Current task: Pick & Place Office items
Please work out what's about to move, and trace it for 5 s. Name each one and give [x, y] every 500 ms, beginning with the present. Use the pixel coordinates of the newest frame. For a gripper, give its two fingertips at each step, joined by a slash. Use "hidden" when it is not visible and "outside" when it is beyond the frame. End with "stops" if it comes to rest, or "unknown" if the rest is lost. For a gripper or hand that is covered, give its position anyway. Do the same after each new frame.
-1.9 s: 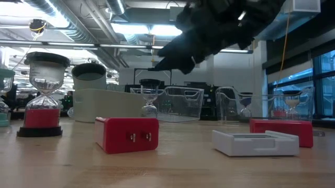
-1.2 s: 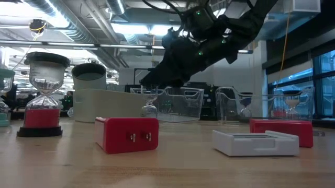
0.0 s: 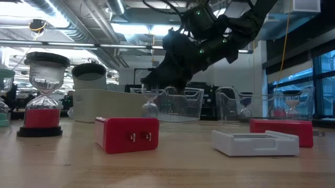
black-capped hourglass with blue sand: [150, 101] [181, 67] [224, 50] [237, 76] [235, 98] [232, 102] [232, 105] [232, 106] [229, 107] stops
robot's left gripper: outside outside outside outside outside outside outside outside outside [78, 56]/[87, 42] [20, 65]/[33, 62]
robot's right gripper: [146, 81]/[147, 87] [176, 48]/[178, 56] [218, 36]/[222, 41] [229, 65]/[235, 66] [228, 84]/[236, 87] [226, 87]/[234, 91] [224, 92]/[232, 95] [224, 92]/[233, 95] [217, 78]/[226, 84] [230, 66]/[238, 70] [230, 66]/[238, 69]

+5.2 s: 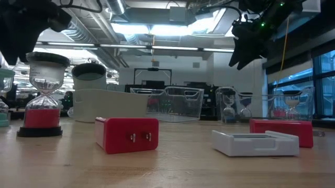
mint green hourglass: [2, 98] [2, 98] [2, 98] [2, 98] [3, 98] [81, 84] [153, 94] [164, 105] stops
robot's left gripper: [12, 65]/[25, 63] [5, 69]/[14, 70] outside outside outside/[2, 84] [83, 73]/[91, 71] [154, 89]/[159, 88] [160, 97]/[165, 97] [161, 96]/[167, 95] [162, 90]/[168, 88] [147, 52]/[152, 50]
robot's right gripper: [230, 66]/[238, 69] [230, 66]/[237, 69] [230, 66]/[237, 69] [229, 66]/[237, 69] [229, 66]/[237, 69] [229, 66]/[237, 69] [231, 67]/[239, 70] [231, 67]/[239, 70] [231, 67]/[238, 70] [231, 67]/[238, 70] [227, 59]/[230, 66]

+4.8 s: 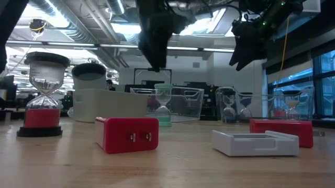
mint green hourglass: [163, 105] [163, 105] [163, 105] [163, 105] [163, 105] [163, 105] [179, 91] [198, 74] [217, 56] [239, 75] [249, 94]
robot's left gripper: [158, 71]/[163, 68] [126, 27]/[131, 25] [109, 9]/[113, 6] [110, 8]/[115, 5] stops
robot's right gripper: [230, 65]/[237, 70] [217, 53]/[216, 63] [185, 55]/[181, 67] [168, 75]/[164, 81] [158, 87]/[158, 91] [158, 88]/[159, 92] [160, 87]/[158, 92] [165, 67]/[164, 74] [209, 43]/[209, 49] [237, 62]/[241, 65] [243, 88]/[250, 90]

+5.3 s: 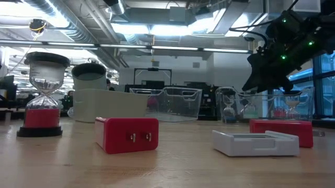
robot's left gripper: [112, 6]/[117, 5] [112, 6]/[117, 5] [112, 6]/[117, 5] [112, 6]/[117, 5] [112, 6]/[117, 5] [112, 6]/[117, 5] [112, 6]/[117, 5] [112, 5]/[117, 2] [99, 21]/[103, 8] [76, 47]/[72, 45] [69, 52]/[67, 58]
robot's right gripper: [243, 90]/[250, 94] [242, 90]/[248, 93] [239, 84]/[245, 88] [240, 87]/[246, 90] [240, 94]/[246, 96] [239, 93]/[246, 96] [239, 75]/[245, 78] [233, 34]/[231, 48] [236, 30]/[233, 45] stops

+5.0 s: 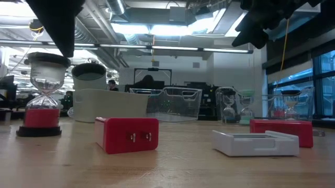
black-capped hourglass with red sand: [44, 95] [46, 95] [46, 95] [46, 95] [46, 95] [47, 87] [111, 88] [191, 93] [208, 105] stops
robot's left gripper: [69, 52]/[67, 58] [70, 48]/[73, 52] [60, 51]/[74, 52] [52, 62]/[69, 63] [47, 74]/[68, 72] [46, 72]/[61, 71] [125, 63]/[138, 61] [201, 76]/[214, 70] [204, 92]/[215, 89] [205, 91]/[216, 89] [208, 83]/[221, 78]

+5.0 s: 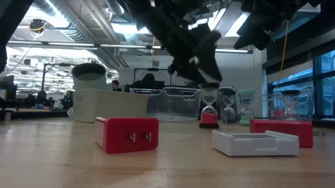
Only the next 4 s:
black-capped hourglass with red sand: [209, 105] [209, 105] [209, 105] [209, 105] [209, 105] [209, 97] [220, 76] [247, 64] [259, 73]
robot's left gripper: [208, 83]/[221, 78] [176, 47]/[186, 39] [145, 27]/[154, 19] [137, 30]/[145, 25] [135, 30]/[143, 27] [134, 30]/[142, 27] stops
robot's right gripper: [238, 35]/[235, 48] [241, 37]/[235, 51] [220, 65]/[212, 73] [208, 85]/[201, 89] [208, 91]/[201, 96] [206, 91]/[203, 95] [219, 59]/[220, 66] [242, 52]/[245, 58] [256, 65]/[261, 68]

